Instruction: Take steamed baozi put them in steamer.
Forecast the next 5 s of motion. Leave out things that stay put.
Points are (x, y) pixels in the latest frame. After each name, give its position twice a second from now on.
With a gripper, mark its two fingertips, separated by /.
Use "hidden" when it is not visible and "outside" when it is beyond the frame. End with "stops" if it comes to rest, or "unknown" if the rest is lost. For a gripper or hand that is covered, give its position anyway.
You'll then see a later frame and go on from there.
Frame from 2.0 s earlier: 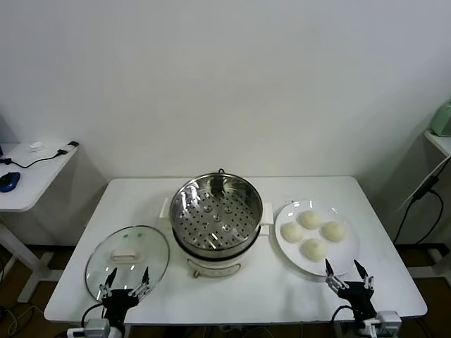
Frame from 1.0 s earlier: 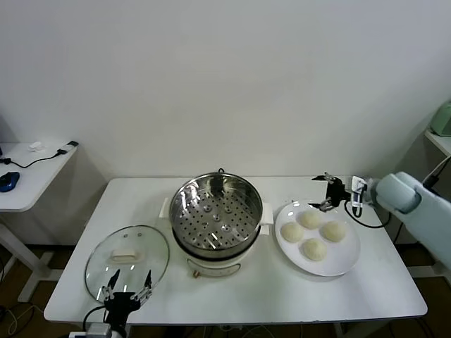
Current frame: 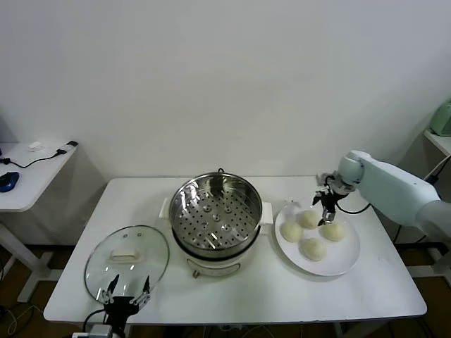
white steamed baozi: (310, 220) (309, 220) (307, 210) (259, 197) (220, 188) (219, 196) stops
robot's left gripper: (119, 275)/(148, 276) (121, 277)/(150, 278) (124, 279)/(154, 280) (126, 276)/(157, 277) (130, 278)/(161, 280) (131, 279)/(161, 281) (130, 279)/(160, 280) (131, 278)/(162, 280) (131, 278)/(161, 279) (129, 283)/(159, 284) (130, 284)/(160, 286)
robot's right gripper: (313, 207)/(317, 227) (311, 212)/(314, 228) (304, 195)/(307, 207) (236, 161)/(247, 174) (213, 190)/(229, 196) (214, 197)/(228, 201) (206, 193)/(228, 200) (237, 162)/(259, 178) (305, 192)/(316, 216) (305, 216)/(309, 239) (295, 221)/(297, 243)

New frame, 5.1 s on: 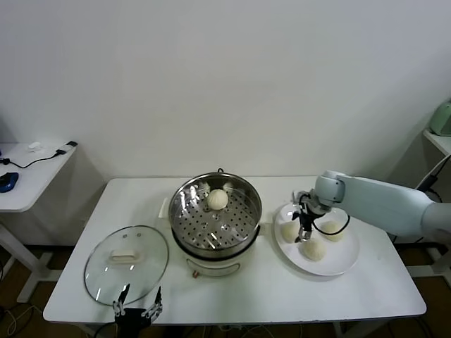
white steamed baozi: (292, 232) (290, 229) (290, 193) (226, 183) (197, 205) (193, 216) stops
robot's left gripper: (130, 284)/(160, 286) (130, 284)/(161, 286) (131, 279)/(162, 281) (134, 276)/(165, 279) (135, 277)/(166, 279) (136, 275)/(166, 278) (136, 273)/(167, 276) (132, 270)/(163, 272) (129, 271)/(160, 272) (127, 272)/(158, 274) (126, 274)/(158, 275)
robot's right gripper: (294, 221)/(296, 243) (294, 221)/(296, 235) (285, 177)/(288, 192) (219, 176)/(221, 193) (199, 202)/(200, 219) (195, 206)/(195, 226) (216, 182)/(220, 207) (302, 192)/(309, 217) (320, 227)/(326, 252) (319, 236)/(322, 260) (316, 243)/(318, 259)

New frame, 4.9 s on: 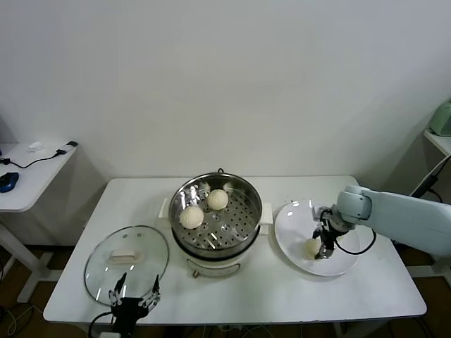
white steamed baozi: (314, 249) (312, 233) (270, 190) (226, 225) (213, 240) stops
white steamed baozi: (333, 231) (333, 231) (333, 231) (333, 231) (333, 231) (333, 231) (333, 231) (333, 231) (333, 231) (322, 215) (307, 194)
robot's right gripper: (316, 241)/(318, 260) (313, 221)/(316, 236) (251, 178)/(263, 193) (212, 223)/(231, 229) (201, 238)/(222, 241) (209, 212)/(237, 220) (299, 180)/(316, 203) (334, 203)/(344, 226) (338, 218)/(345, 240) (335, 222)/(339, 238) (328, 205)/(332, 221)

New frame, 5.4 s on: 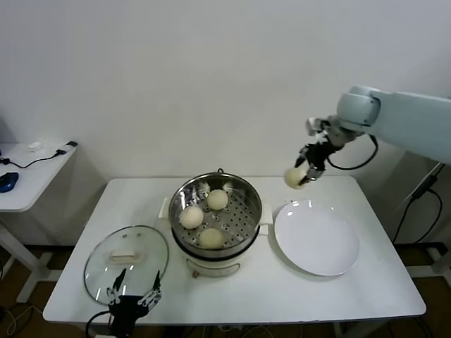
white steamed baozi: (296, 178) (260, 198) (240, 212) (241, 217) stops
robot's left gripper: (125, 269)/(158, 271) (123, 266)/(156, 267) (121, 266)/(154, 266) (121, 267)/(154, 267) (119, 258)/(153, 259) (116, 245)/(149, 246) (117, 241)/(150, 245) (104, 240)/(135, 248) (110, 248)/(127, 261) (114, 244)/(125, 257) (116, 240)/(124, 254)
robot's right gripper: (293, 169)/(297, 186) (245, 186)/(248, 204) (245, 205)/(247, 223) (240, 200)/(243, 224) (235, 151)/(230, 176) (285, 116)/(265, 133) (338, 165)/(312, 171) (342, 235)/(316, 235) (341, 248)/(315, 247) (345, 248)/(318, 247) (343, 245)/(316, 244)

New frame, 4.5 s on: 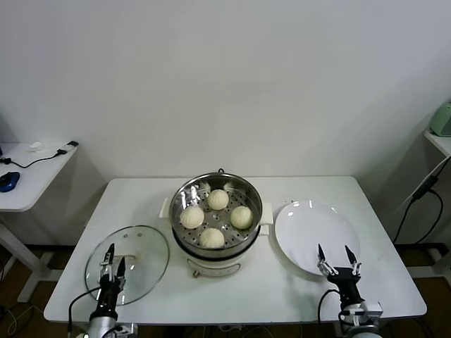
glass lid with white handle: (127, 265) (127, 265) (127, 265) (123, 264) (107, 238) (123, 212) (171, 206) (206, 208) (217, 210) stops
robot's left gripper: (114, 244)/(125, 257) (116, 240)/(124, 254) (118, 247)/(122, 254) (117, 247)/(118, 248) (100, 226)/(101, 227) (102, 189)/(103, 191) (157, 183)/(158, 185) (201, 182)/(202, 184) (211, 188)/(212, 190) (211, 190)/(211, 192) (210, 190)/(211, 196)
robot's right gripper: (345, 248)/(318, 247) (343, 245)/(316, 244) (341, 242)/(314, 240) (339, 240)/(312, 239) (343, 237)/(315, 236) (341, 236)/(313, 235) (340, 240)/(312, 240) (345, 243)/(316, 243) (350, 245)/(321, 243) (349, 242)/(320, 240) (345, 239)/(316, 238)

